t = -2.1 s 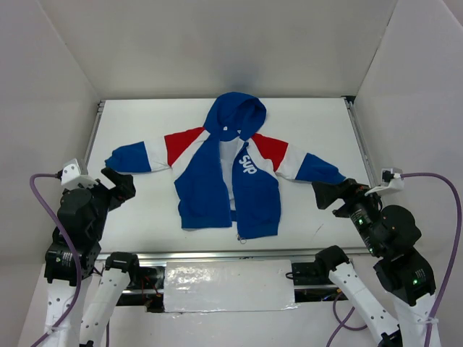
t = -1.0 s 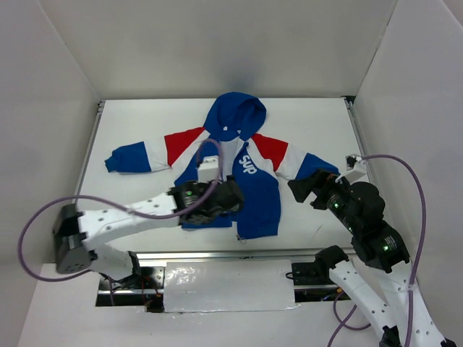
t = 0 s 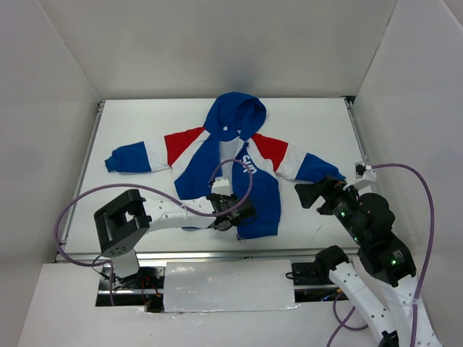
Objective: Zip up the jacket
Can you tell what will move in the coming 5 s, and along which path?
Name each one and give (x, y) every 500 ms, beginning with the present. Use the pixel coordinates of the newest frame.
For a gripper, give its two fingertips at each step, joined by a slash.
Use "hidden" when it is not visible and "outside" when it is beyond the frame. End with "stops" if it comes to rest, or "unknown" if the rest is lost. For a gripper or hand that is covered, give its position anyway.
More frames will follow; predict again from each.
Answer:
blue, red and white hooded jacket: (228, 168) (228, 168) (228, 168) (228, 168) (228, 168) (228, 168) (229, 172) (231, 175) (232, 176) stops
robot's left gripper: (212, 220)/(230, 217) (210, 223)/(226, 222) (211, 223)/(228, 221) (214, 221)/(230, 220) (214, 223)/(227, 221) (219, 223)/(219, 223) (220, 229)/(220, 229) (228, 224)/(228, 224) (231, 222)/(231, 222) stops
robot's right gripper: (296, 184)/(318, 187) (296, 185)/(317, 188) (295, 185)/(316, 188) (295, 186)/(316, 188) (294, 186)/(315, 189) (294, 187)/(315, 189) (274, 194)/(293, 194) (253, 209)/(264, 211) (240, 215)/(248, 216) (234, 216)/(237, 216) (234, 217)/(236, 217)

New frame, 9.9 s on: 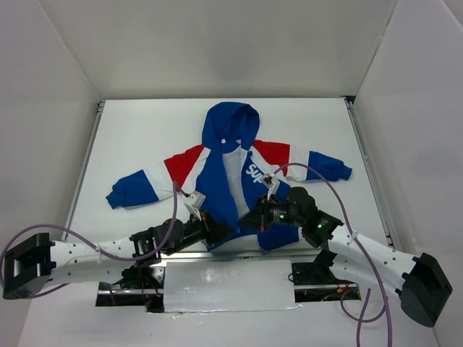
blue, red and white hooded jacket: (232, 179) (232, 179) (232, 179) (231, 179) (230, 179) (225, 169) stops
robot's left gripper: (233, 228)/(233, 228) (233, 229)/(235, 230) (234, 229)/(234, 229) (220, 224)/(220, 224) (212, 222)/(212, 222) (183, 186)/(183, 186) (190, 195)/(190, 195) (191, 201)/(191, 201) (191, 202)/(191, 202) stops
robot's right gripper: (238, 223)/(238, 223) (238, 223)/(238, 223) (235, 224)/(243, 219) (254, 224)/(269, 226) (247, 229)/(257, 232) (221, 215)/(231, 218) (222, 238)/(233, 236) (221, 239)/(228, 237) (216, 251)/(224, 247) (222, 241)/(232, 237) (220, 244)/(229, 240)

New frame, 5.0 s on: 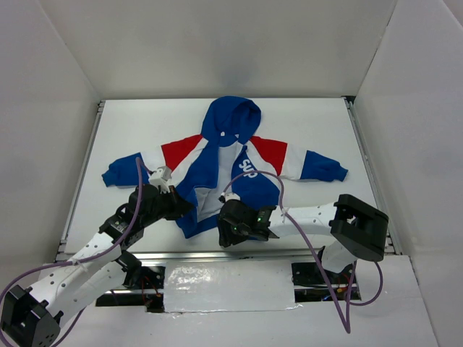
robot's right gripper: (220, 244)/(229, 240) (219, 246)/(229, 243) (230, 233)/(239, 229) (230, 233)/(241, 228) (229, 235)/(240, 231) (228, 235)/(240, 232) (227, 235)/(239, 233) (225, 237)/(237, 234) (223, 236)/(234, 234) (217, 236)/(227, 235) (221, 237)/(232, 236)

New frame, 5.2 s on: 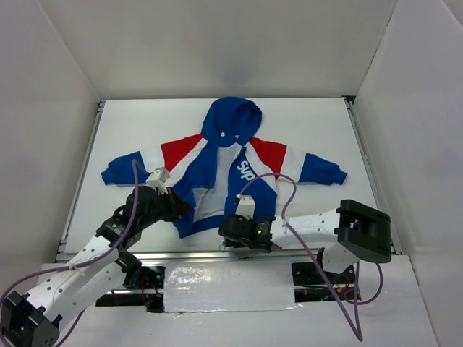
robot's left gripper: (190, 206)/(190, 206) (191, 206)/(191, 206) (193, 207)/(193, 207) (193, 207)/(193, 207) (193, 207)/(193, 207) (194, 207)/(194, 207) (194, 207)/(194, 207) (194, 208)/(194, 208) (194, 208)/(194, 208) (199, 212)/(199, 212) (212, 208)/(212, 208)
robot's right gripper: (228, 239)/(239, 238) (235, 239)/(247, 237) (238, 242)/(250, 239) (237, 243)/(249, 239) (232, 241)/(244, 237) (233, 242)/(244, 238) (234, 243)/(244, 239) (233, 243)/(242, 240) (230, 242)/(230, 242) (230, 239)/(230, 239) (233, 222)/(233, 222)

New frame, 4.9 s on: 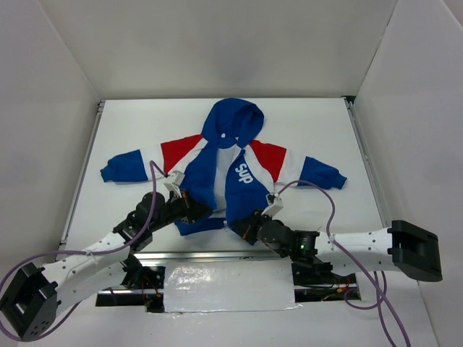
robot's right gripper: (232, 222)/(232, 222) (233, 219)/(233, 219) (233, 218)/(233, 218) (232, 214)/(232, 214) (232, 212)/(232, 212) (232, 213)/(232, 213) (231, 212)/(231, 212) (233, 211)/(233, 211) (232, 212)/(232, 212) (230, 213)/(230, 213) (228, 211)/(228, 211)

